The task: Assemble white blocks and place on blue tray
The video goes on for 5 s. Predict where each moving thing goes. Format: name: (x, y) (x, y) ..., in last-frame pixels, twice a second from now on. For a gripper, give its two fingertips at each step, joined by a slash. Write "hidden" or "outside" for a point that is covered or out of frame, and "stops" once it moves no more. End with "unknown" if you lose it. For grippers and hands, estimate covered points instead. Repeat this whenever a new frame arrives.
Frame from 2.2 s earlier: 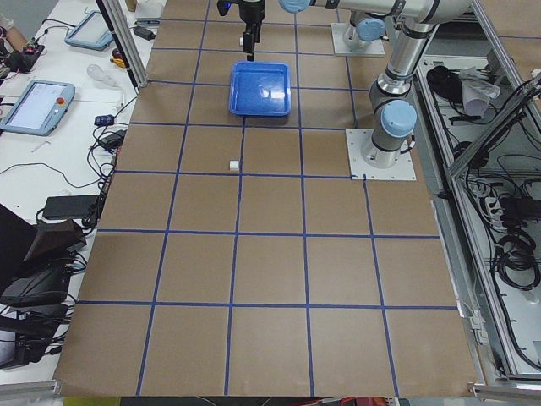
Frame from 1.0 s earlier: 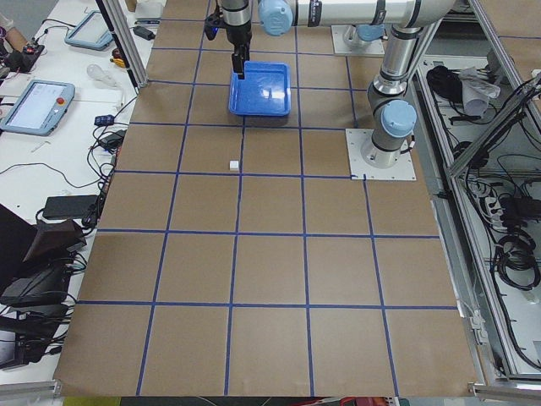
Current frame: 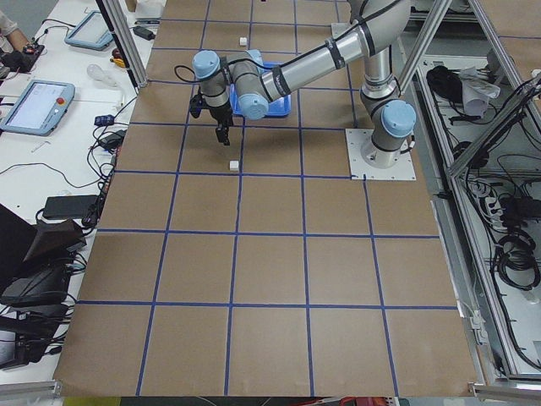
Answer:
small white block: (234, 166) (234, 166) (234, 166) (234, 166) (234, 166) (234, 165) (233, 163) (234, 152) hidden hidden hidden
robot's left gripper: (228, 145)/(231, 127) (228, 161)/(232, 143) (228, 168)/(231, 150) (231, 173)/(233, 155) (237, 176)/(237, 160) (236, 174)/(237, 161) (235, 171)/(235, 162) (233, 164)/(234, 157) (238, 134)/(239, 127) (248, 109)/(248, 102) (256, 98)/(256, 92)
robot's right gripper: (264, 3)/outside (254, 7)/outside (252, 9)/(240, 4) (253, 14)/(237, 12) (252, 22)/(236, 21) (251, 28)/(234, 27) (251, 31)/(234, 31) (248, 36)/(232, 35) (250, 39)/(234, 38) (253, 41)/(238, 41) (252, 42)/(239, 43)

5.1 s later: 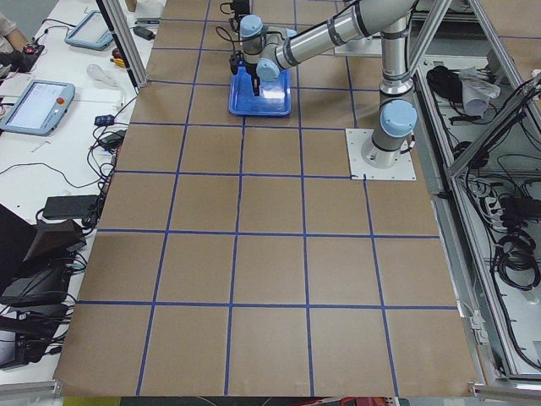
robot's left gripper: (257, 96)/(257, 90) (262, 94)/(262, 88) (265, 95)/(264, 89) (263, 95)/(261, 82) (257, 99)/(256, 84) (262, 103)/(261, 93) (264, 99)/(264, 99) (266, 97)/(266, 97) stops
robot's right gripper: (251, 43)/(240, 43) (249, 42)/(243, 43) (248, 39)/(242, 39) (249, 36)/(243, 36) (255, 42)/(248, 43) (260, 54)/(253, 55) (263, 68)/(256, 68) (265, 74)/(258, 75) (266, 79)/(259, 80) (267, 82)/(260, 82) (268, 84)/(261, 84)

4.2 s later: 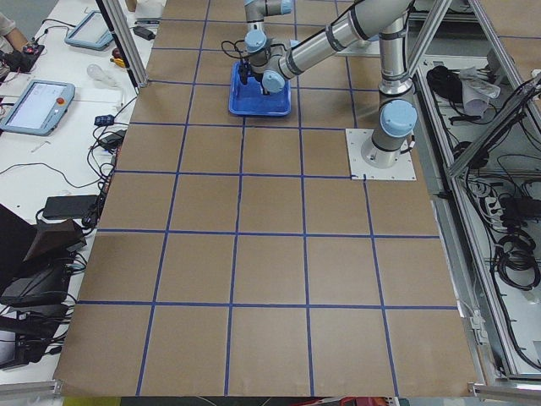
robot's right gripper: (266, 80)/(259, 80) (267, 82)/(260, 83) (268, 84)/(261, 85) (269, 84)/(262, 85) (271, 85)/(264, 86) (269, 85)/(262, 86) (269, 85)/(261, 85) (272, 85)/(260, 85) (273, 83)/(259, 84) (272, 72)/(255, 70) (267, 54)/(256, 48)

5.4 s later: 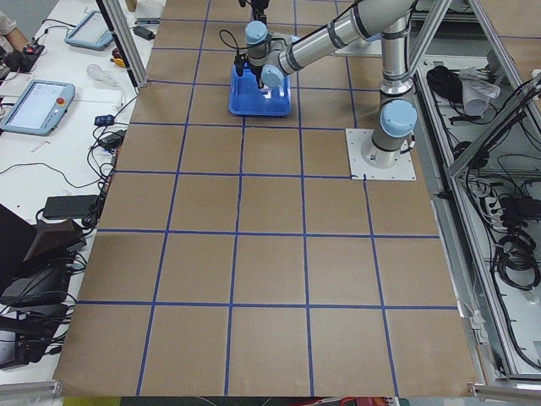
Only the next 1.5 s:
robot's left gripper: (261, 88)/(261, 88) (251, 87)/(251, 85) (244, 84)/(245, 80) (250, 79)/(252, 62)
robot's right gripper: (262, 41)/(258, 32) (258, 12)/(259, 2) outside outside

